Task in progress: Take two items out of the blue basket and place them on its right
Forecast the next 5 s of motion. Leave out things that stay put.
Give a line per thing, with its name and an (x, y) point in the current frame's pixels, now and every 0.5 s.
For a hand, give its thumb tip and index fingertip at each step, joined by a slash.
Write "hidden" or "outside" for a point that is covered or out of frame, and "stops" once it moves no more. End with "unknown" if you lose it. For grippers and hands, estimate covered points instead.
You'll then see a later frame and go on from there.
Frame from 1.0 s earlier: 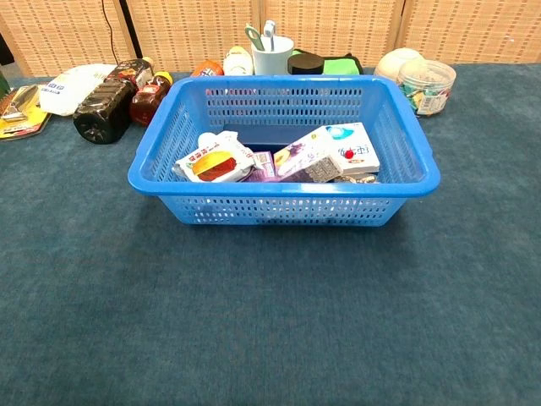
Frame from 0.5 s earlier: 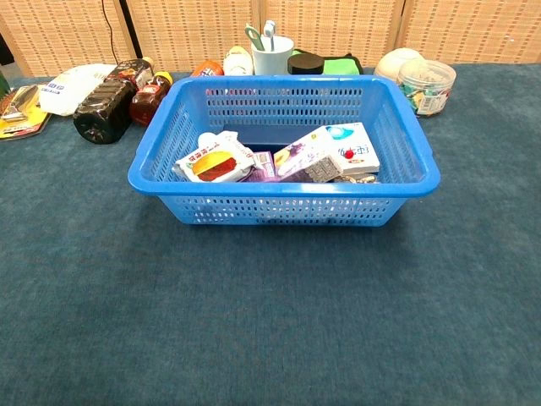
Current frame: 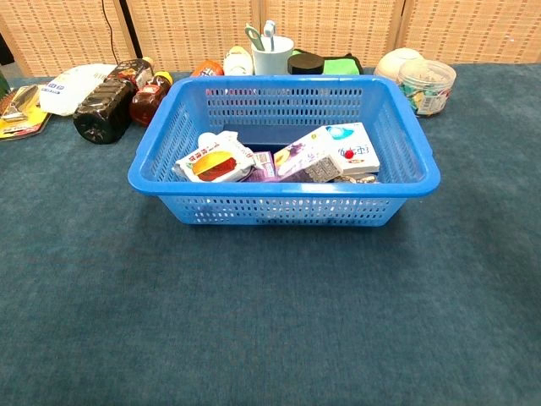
purple and white drink carton: (308, 158) (308, 158) (308, 158) (308, 158) (305, 154) (294, 133) (353, 12) (499, 24) (509, 112) (483, 147) (477, 152)
right robot hand: outside (370, 135)/(313, 33) (315, 167)/(262, 86) (320, 179)/(272, 123) (321, 175)/(289, 140) (309, 157)/(278, 111) (369, 30)/(338, 0) (510, 45)/(492, 0) (513, 134)/(498, 92) (496, 163)/(466, 97) (490, 136)/(452, 59)

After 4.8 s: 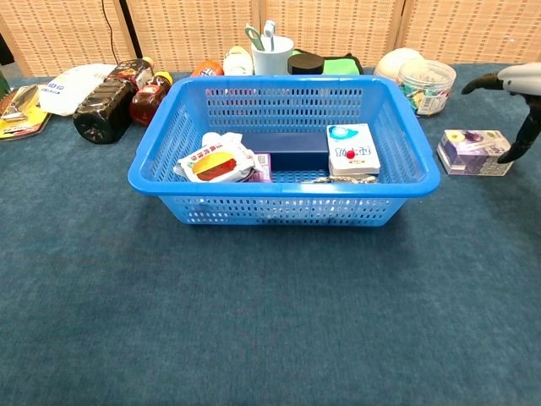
white wrapped cake packet: (216, 162) (216, 162) (216, 162) (216, 162) (216, 162) (218, 163) (225, 159) (237, 121) (281, 36) hidden (491, 72)
right robot hand: (499, 162)/(463, 92) (478, 97)/(434, 8) (376, 116)/(327, 33) (297, 142)/(242, 67) (281, 179)/(216, 117) (271, 184)/(203, 139) (256, 177)/(209, 156) (251, 139)/(220, 112) (292, 60)/(261, 25) outside (499, 92)/(475, 65)

